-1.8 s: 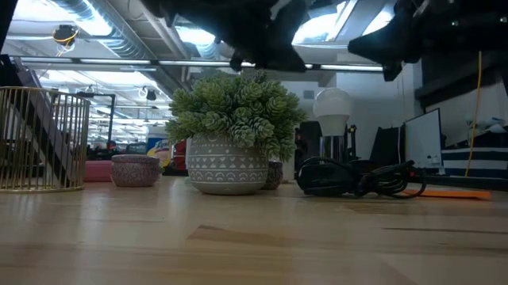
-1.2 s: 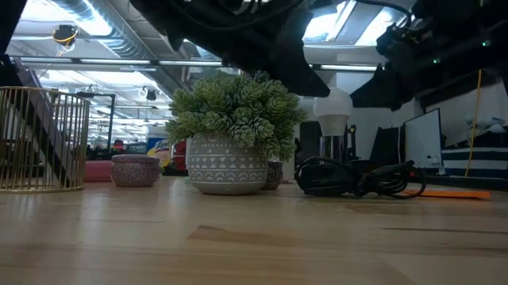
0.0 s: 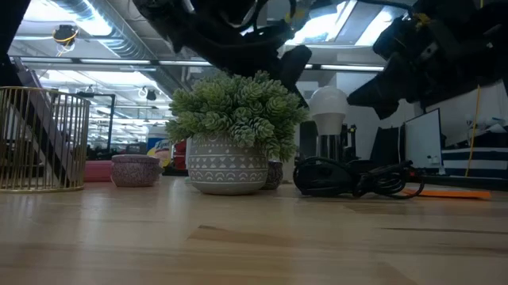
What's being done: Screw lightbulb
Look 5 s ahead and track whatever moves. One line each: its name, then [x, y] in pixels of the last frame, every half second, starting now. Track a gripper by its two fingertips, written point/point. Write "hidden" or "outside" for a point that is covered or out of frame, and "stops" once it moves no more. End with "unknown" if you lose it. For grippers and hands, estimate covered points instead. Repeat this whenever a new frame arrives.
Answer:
white light bulb: [329, 110] [329, 110] [328, 110] [327, 111] [325, 111] [324, 112] [324, 112] [324, 112] [324, 112] [319, 112] [316, 112]
chrome lamp socket base: [329, 162] [329, 162] [328, 162] [327, 162] [326, 162] [324, 162] [324, 162] [324, 162] [324, 162] [319, 161] [316, 161]
bundled black power cord: [357, 178] [356, 178] [354, 178] [353, 178] [348, 178] [329, 177] stops
robot's left gripper: [306, 109]/[306, 109] [302, 84]/[302, 84] [322, 67]/[322, 67] [320, 96]/[320, 96] [306, 106]/[306, 106] [300, 109]/[300, 109] [302, 74]/[302, 74] [316, 98]/[316, 97] [307, 102]/[307, 102] [302, 105]/[302, 105] [301, 105]/[301, 105]
robot's right gripper: [352, 89]/[350, 92] [351, 51]/[350, 55] [346, 73]/[346, 75] [342, 93]/[342, 95] [344, 90]/[343, 93] [340, 68]/[339, 71] [337, 63]/[338, 65] [336, 89]/[337, 91] [337, 88]/[337, 92] [339, 84]/[338, 88] [335, 53]/[335, 58]

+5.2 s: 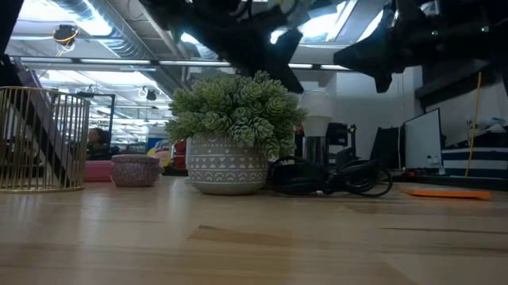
robot's left gripper: [301, 91]/[302, 91] [314, 73]/[314, 73] [309, 95]/[309, 95] [302, 104]/[302, 104] [291, 108]/[292, 108] [290, 92]/[290, 92] [290, 104]/[290, 104] [295, 106]/[295, 106] [296, 106]/[297, 106] [311, 83]/[311, 83] [302, 81]/[302, 81]
robot's right gripper: [337, 49]/[337, 53] [340, 77]/[341, 79] [334, 93]/[334, 95] [332, 95]/[332, 98] [334, 88]/[333, 92] [339, 39]/[337, 44] [332, 69]/[331, 73] [327, 94]/[328, 97] [328, 101]/[330, 103] [328, 92]/[329, 95] [332, 56]/[331, 60]

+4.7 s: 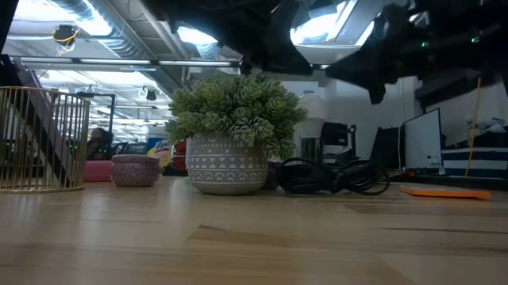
robot's left gripper: [311, 72]/[311, 72] [296, 91]/[296, 91] [297, 99]/[297, 99] [300, 98]/[300, 98] [309, 72]/[309, 72] [291, 101]/[291, 101] [293, 101]/[294, 101] [308, 80]/[308, 80] [296, 91]/[296, 91] [294, 102]/[294, 102] [301, 92]/[302, 92]
robot's right gripper: [329, 63]/[329, 67] [328, 74]/[328, 77] [325, 96]/[326, 99] [327, 103]/[329, 106] [325, 67]/[325, 70] [325, 94]/[325, 97] [326, 102]/[327, 104] [325, 93]/[326, 96] [327, 76]/[327, 80] [329, 98]/[330, 101] [330, 94]/[331, 96]

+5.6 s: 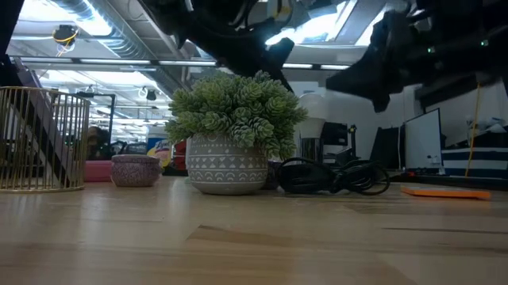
robot's left gripper: [293, 94]/[293, 94] [296, 100]/[296, 100] [306, 88]/[306, 88] [306, 77]/[306, 77] [294, 101]/[294, 101] [302, 94]/[302, 94] [314, 74]/[314, 74] [303, 78]/[304, 78] [292, 103]/[292, 103] [296, 101]/[296, 101] [302, 93]/[302, 93]
robot's right gripper: [329, 74]/[329, 77] [328, 95]/[329, 98] [332, 97]/[334, 99] [331, 50]/[331, 54] [332, 90]/[333, 93] [331, 105]/[333, 107] [329, 101]/[331, 102] [341, 51]/[342, 55] [334, 92]/[336, 94] [335, 102]/[337, 104] [331, 110]/[334, 112]

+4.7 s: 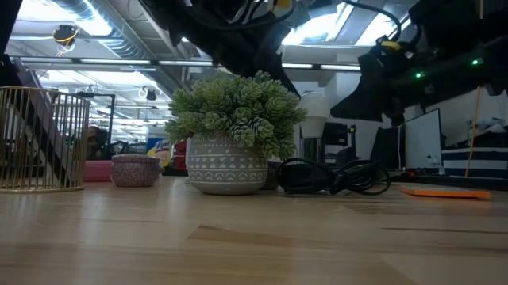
chrome lamp socket base: [312, 161] [312, 161] [312, 161] [312, 161] [312, 161] [312, 161] [312, 161] [317, 160] [324, 160] [324, 157] [322, 155]
bundled black power cord: [333, 177] [333, 177] [333, 177] [333, 177] [333, 177] [333, 177] [333, 177] [340, 177] [348, 177] stops
robot's left gripper: [298, 98]/[298, 98] [306, 87]/[306, 87] [301, 86]/[301, 86] [295, 92]/[295, 92] [298, 91]/[298, 91] [294, 99]/[294, 99] [296, 115]/[297, 115] [300, 114]/[300, 114] [304, 109]/[304, 109] [299, 106]/[299, 106] [305, 101]/[305, 101]
robot's right gripper: [333, 106]/[335, 108] [331, 103]/[333, 105] [347, 55]/[347, 59] [350, 58]/[350, 78] [342, 101]/[350, 118] [324, 116]/[337, 130] [308, 116]/[321, 129] [309, 123]/[324, 133] [310, 124]/[325, 134] [310, 124]/[324, 133] [310, 118]/[319, 124]

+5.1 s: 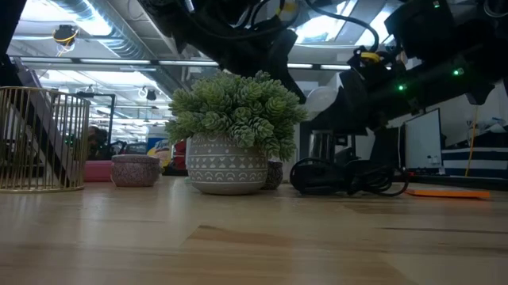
robot's left gripper: [305, 100]/[305, 100] [300, 106]/[300, 106] [299, 106]/[299, 106] [305, 103]/[305, 103] [305, 98]/[305, 98] [300, 98]/[300, 98] [304, 92]/[304, 92] [312, 92]/[312, 92] [312, 85]/[312, 85] [306, 101]/[306, 101] [311, 98]/[311, 98]
robot's right gripper: [310, 117]/[318, 123] [308, 112]/[317, 119] [306, 115]/[316, 124] [305, 114]/[316, 126] [306, 116]/[317, 127] [311, 113]/[321, 125] [323, 110]/[330, 124] [323, 112]/[332, 125] [323, 113]/[333, 126] [322, 110]/[331, 124] [321, 108]/[331, 122]

